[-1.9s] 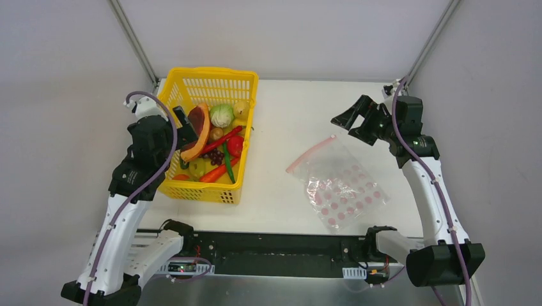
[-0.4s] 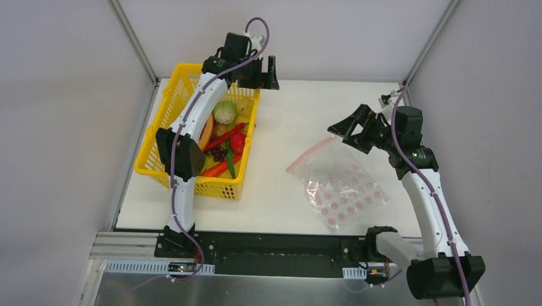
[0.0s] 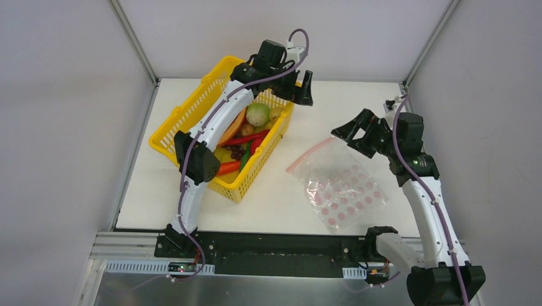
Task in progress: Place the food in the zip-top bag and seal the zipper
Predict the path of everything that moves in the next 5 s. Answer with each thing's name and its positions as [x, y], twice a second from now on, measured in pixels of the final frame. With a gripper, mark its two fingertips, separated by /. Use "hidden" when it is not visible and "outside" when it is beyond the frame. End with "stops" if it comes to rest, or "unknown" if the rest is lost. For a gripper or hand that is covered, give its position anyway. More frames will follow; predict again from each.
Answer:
yellow plastic basket: [228, 127] [228, 127] [228, 127] [225, 121] [225, 114] [231, 102] stops
orange and dark red food slice: [228, 123] [226, 125] [228, 123] [226, 118] [226, 111] [229, 102] stops
robot's left gripper: [294, 95]/[312, 101] [237, 92]/[262, 104] [212, 172]/[232, 183] [212, 190]/[230, 202] [228, 172]/[247, 180] [235, 165]/[252, 173] [238, 182]/[252, 193] [246, 186]/[261, 199] [251, 182]/[267, 195] [255, 181]/[271, 194] [266, 171]/[284, 181]
robot's right gripper: [333, 131]/[348, 142] [316, 144]/[328, 153] [281, 168]/[294, 175] [264, 158]/[278, 168] [268, 125]/[281, 137] [301, 130]/[320, 142] [307, 142]/[327, 151] [306, 148]/[325, 155] [309, 152]/[320, 155] [309, 159]/[309, 159] [307, 160]/[307, 160]

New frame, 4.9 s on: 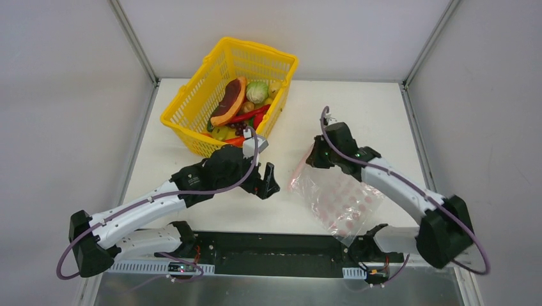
clear zip-top bag with pink dots: [336, 193] [333, 195] [331, 196] [331, 196] [331, 195] [328, 189] [323, 185] [318, 182] [311, 181] [312, 172] [314, 167]
robot's left gripper: [262, 176]/[280, 187] [278, 168]/[296, 175] [268, 168]/[285, 176] [247, 164]/[266, 171] [244, 164]/[263, 171] [251, 168]/[270, 176] [276, 170]/[293, 178] [290, 175]/[299, 179] [296, 178]/[296, 178] [313, 162]/[313, 162] [309, 164]/[309, 164]
robot's right gripper: [307, 161]/[307, 161] [306, 161]/[313, 161] [295, 160]/[312, 163] [289, 163]/[305, 164] [297, 164]/[300, 164] [300, 163]/[300, 163] [306, 162]/[306, 162] [308, 161]/[308, 161] [310, 160]/[314, 159] [321, 149]/[333, 152] [318, 154]/[328, 157]

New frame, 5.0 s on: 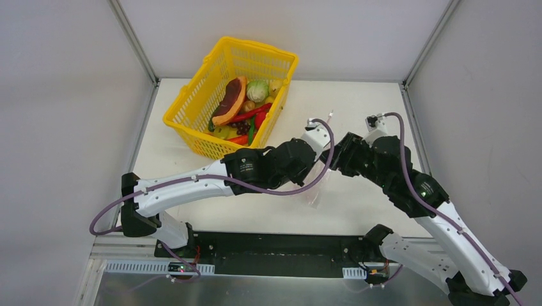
robot's left gripper: [308, 164]/[308, 164] [306, 165]/[306, 165] [305, 164]/[305, 164] [303, 165]/[303, 165] [304, 164]/[304, 164] [303, 164]/[303, 164] [303, 164]/[303, 164] [303, 164]/[304, 164] [292, 155]/[292, 155] [295, 155]/[298, 157] [302, 161]/[304, 162]
robot's right gripper: [319, 154]/[329, 157] [314, 154]/[321, 157] [313, 154]/[317, 157] [314, 156]/[317, 157] [310, 157]/[315, 159] [308, 158]/[311, 160] [312, 159]/[316, 160] [316, 157]/[320, 159] [321, 163]/[321, 163] [327, 166]/[327, 166] [322, 166]/[322, 166]

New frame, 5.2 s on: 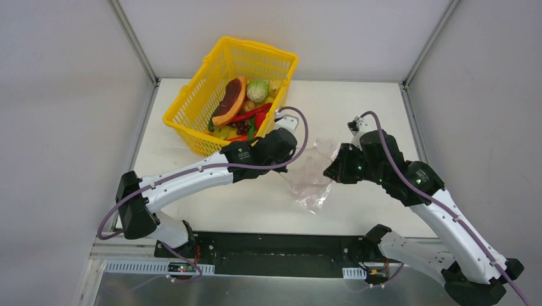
clear zip-top bag with pink dots: [313, 173] [317, 173] [304, 158] [296, 157] [295, 159] [294, 159] [295, 159] [296, 158] [296, 160] [301, 164] [306, 162]
robot's left gripper: [284, 158]/[285, 158] [287, 156]/[295, 159] [278, 147]/[300, 160] [287, 154]/[303, 164] [294, 150]/[306, 158] [299, 153]/[300, 154] [302, 151]/[302, 151] [302, 151]/[302, 151] [301, 152]/[301, 152] stops
robot's right gripper: [325, 172]/[326, 172] [332, 169]/[332, 169] [326, 156]/[327, 156] [320, 153]/[320, 153] [316, 152]/[316, 152] [313, 151]/[314, 151] [309, 158]/[316, 160] [312, 158]/[316, 159] [315, 159]/[320, 161] [319, 158]/[324, 159] [322, 162]/[327, 164]

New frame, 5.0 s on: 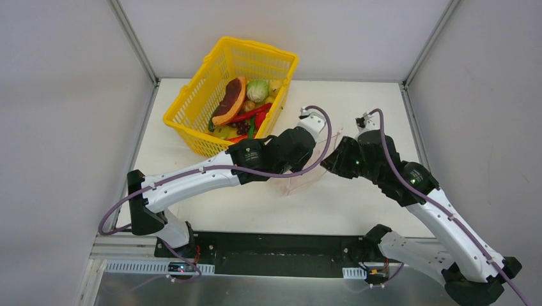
yellow plastic basket: [231, 101] [231, 101] [231, 101] [231, 101] [231, 101] [231, 101] [231, 101] [232, 103] [233, 108] [234, 115] [235, 120]
clear zip-top bag with pink dots: [306, 162] [305, 161] [308, 161] [326, 154] [334, 172] [319, 160] [314, 160] [313, 164] [316, 166] [321, 168] [323, 170]
orange and dark red food slice: [229, 101] [229, 101] [229, 101] [229, 101] [229, 101] [229, 101] [229, 101] [230, 102] [232, 106] [234, 111] [236, 115]
robot's left gripper: [304, 155]/[304, 155] [303, 154]/[303, 154] [302, 152]/[302, 152] [300, 137]/[300, 137] [305, 152]/[305, 152] [290, 142]/[311, 149] [267, 124]/[292, 136] [252, 140]/[275, 149] [255, 163]/[275, 175] [214, 118]/[241, 121] [213, 139]/[236, 134]
robot's right gripper: [322, 162]/[327, 163] [322, 162]/[327, 164] [328, 166]/[328, 166] [350, 147]/[351, 147] [337, 156]/[337, 156] [324, 147]/[324, 147] [321, 148]/[321, 148] [319, 152]/[319, 152] [333, 156]/[333, 156] stops

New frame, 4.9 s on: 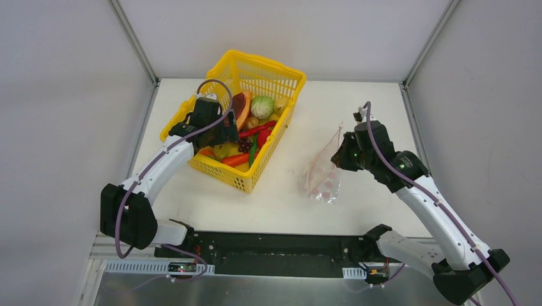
orange and dark red food slice: [235, 115] [237, 114] [234, 113] [233, 116] [253, 111] [273, 146] [283, 166] [285, 164] [295, 163] [312, 168] [322, 171]
robot's left gripper: [213, 140]/[237, 135] [213, 139]/[234, 129] [220, 133]/[224, 131] [223, 131]/[224, 131] [224, 120]/[225, 120] [242, 156]/[243, 156] [246, 171]/[247, 172] [251, 166]/[251, 167] [276, 156]/[276, 156] [287, 161]/[287, 162] [303, 164]/[303, 164]
robot's right gripper: [333, 158]/[334, 158] [333, 161]/[333, 161] [332, 163]/[332, 163] [331, 162]/[332, 163] [331, 162]/[332, 162] [331, 159]/[332, 159] [329, 155]/[329, 155] [327, 153]/[327, 153] [322, 155]/[322, 155] [319, 157]/[320, 157] [316, 156]/[316, 156]

